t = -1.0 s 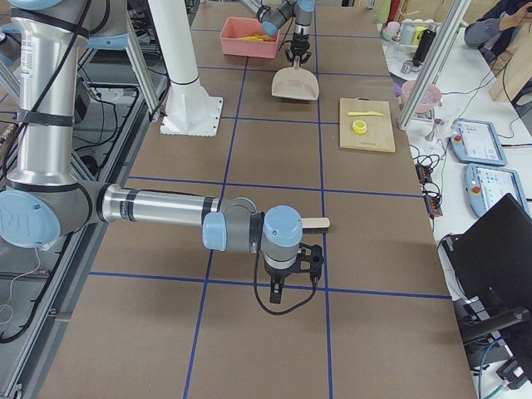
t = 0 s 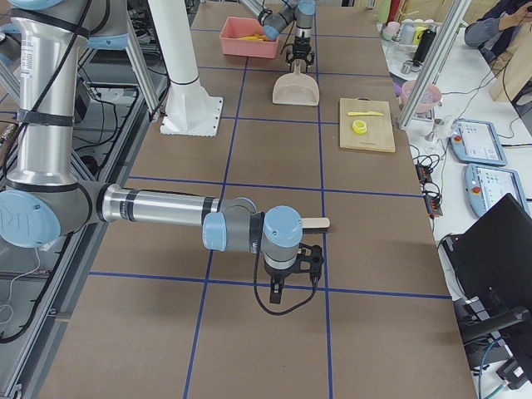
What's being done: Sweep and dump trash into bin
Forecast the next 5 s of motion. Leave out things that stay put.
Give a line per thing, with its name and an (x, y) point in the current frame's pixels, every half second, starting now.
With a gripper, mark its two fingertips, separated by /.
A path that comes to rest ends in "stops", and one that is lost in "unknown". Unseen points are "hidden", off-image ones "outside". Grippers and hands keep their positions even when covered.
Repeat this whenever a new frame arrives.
robot's left gripper: (306, 73)/(293, 72) (310, 66)/(293, 65) (313, 53)/(296, 55) (325, 27)/(312, 34) (322, 0)/(319, 8) outside outside outside/(295, 0) outside/(296, 1) outside outside/(303, 0)

